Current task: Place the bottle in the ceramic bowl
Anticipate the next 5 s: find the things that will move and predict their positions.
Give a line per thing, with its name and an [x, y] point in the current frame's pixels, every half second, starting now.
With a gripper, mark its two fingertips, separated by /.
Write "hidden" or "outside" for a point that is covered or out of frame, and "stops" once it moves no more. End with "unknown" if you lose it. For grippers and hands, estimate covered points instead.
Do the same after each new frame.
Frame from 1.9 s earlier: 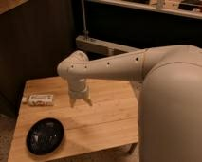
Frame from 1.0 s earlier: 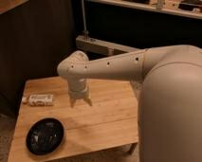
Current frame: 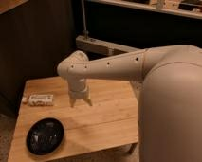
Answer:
robot's right gripper: [71, 105]/[91, 103] [73, 103]/[92, 99] [74, 98]/[88, 90] [74, 97]/[88, 88] [68, 95]/[80, 86] [56, 97]/[64, 84] [45, 100]/[51, 85] [43, 101]/[48, 85] [43, 101]/[48, 85] [42, 101]/[46, 85] [40, 103]/[43, 87]

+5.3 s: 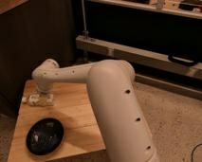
plastic bottle with white label: [39, 100] [39, 100] [39, 100] [39, 100] [39, 100] [38, 100] [37, 102] [31, 98] [28, 99] [27, 108] [27, 119]
robot's right gripper: [39, 105]/[42, 90] [39, 107]/[42, 92] [40, 107]/[41, 93] [41, 106]/[42, 91] [41, 106]/[43, 92] [41, 103]/[41, 96] [40, 102]/[40, 100] [35, 97]/[35, 94] [33, 95]/[32, 93] [35, 106]/[34, 103] [33, 117]/[32, 114]

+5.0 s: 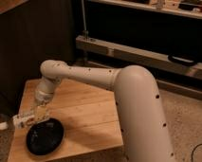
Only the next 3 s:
plastic bottle with white label: [27, 119] [28, 129] [32, 134] [34, 139] [37, 138] [41, 138] [42, 138]
robot's right gripper: [33, 117]/[32, 114] [33, 125]/[32, 122] [36, 132]/[34, 128] [40, 141]/[36, 129] [42, 144]/[36, 125] stops

